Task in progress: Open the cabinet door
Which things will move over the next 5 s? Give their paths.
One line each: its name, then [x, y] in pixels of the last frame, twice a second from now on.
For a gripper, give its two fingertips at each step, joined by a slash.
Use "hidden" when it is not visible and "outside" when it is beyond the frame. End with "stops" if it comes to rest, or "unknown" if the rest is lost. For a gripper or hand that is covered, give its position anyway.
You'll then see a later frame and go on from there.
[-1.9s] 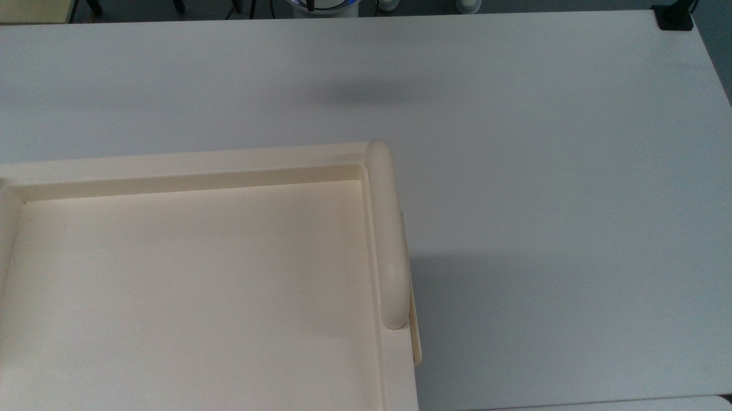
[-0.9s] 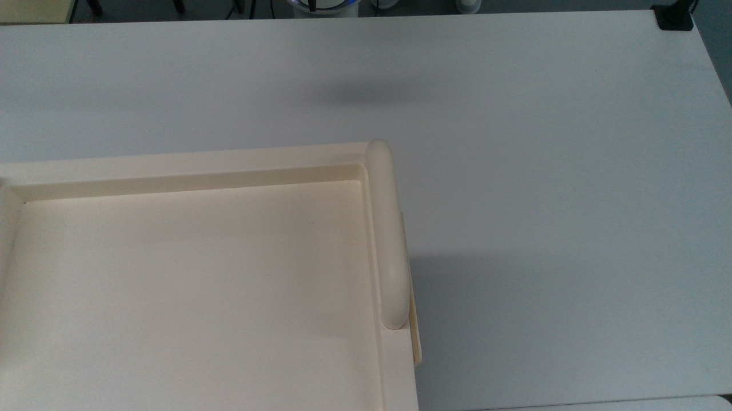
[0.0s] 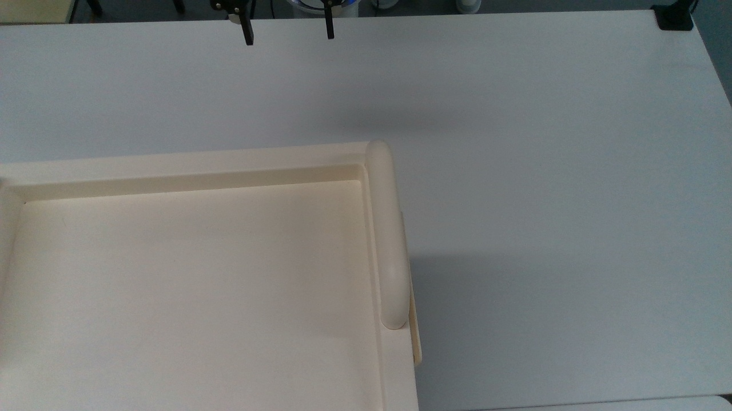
gripper: [255, 41]/[328, 35] [275, 94]/[328, 90] [299, 141]/[337, 136] [302, 158]/[334, 154] [309, 184]/[343, 180] [318, 192]/[337, 190] [322, 192]/[335, 190] [322, 192]/[335, 190] [322, 187]/[335, 186] [320, 180]/[333, 179] [317, 171]/[330, 170]

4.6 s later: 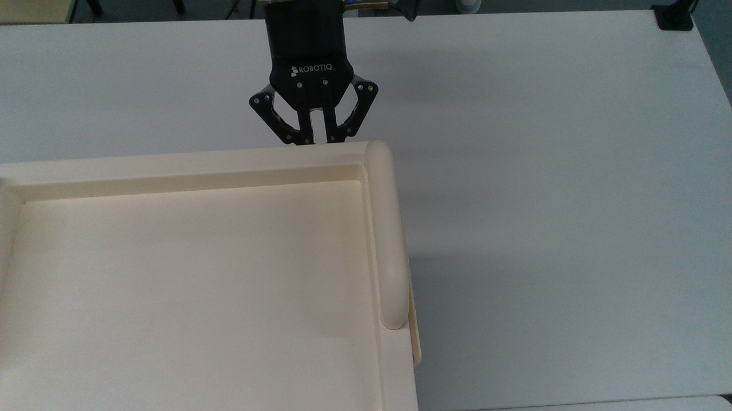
cream cabinet door: hidden hidden hidden [189, 150] [148, 125] [99, 111] [75, 111] stops
cream plastic cabinet: [200, 285] [200, 285] [190, 284] [181, 283] stops
gripper: [320, 179]/[332, 177] [317, 169]/[329, 168] [310, 159]/[322, 158] [239, 108]/[271, 103] [140, 52]/[192, 45] [54, 21]/[116, 18] outside outside outside [237, 19]/[300, 16] [236, 26]/[299, 23]

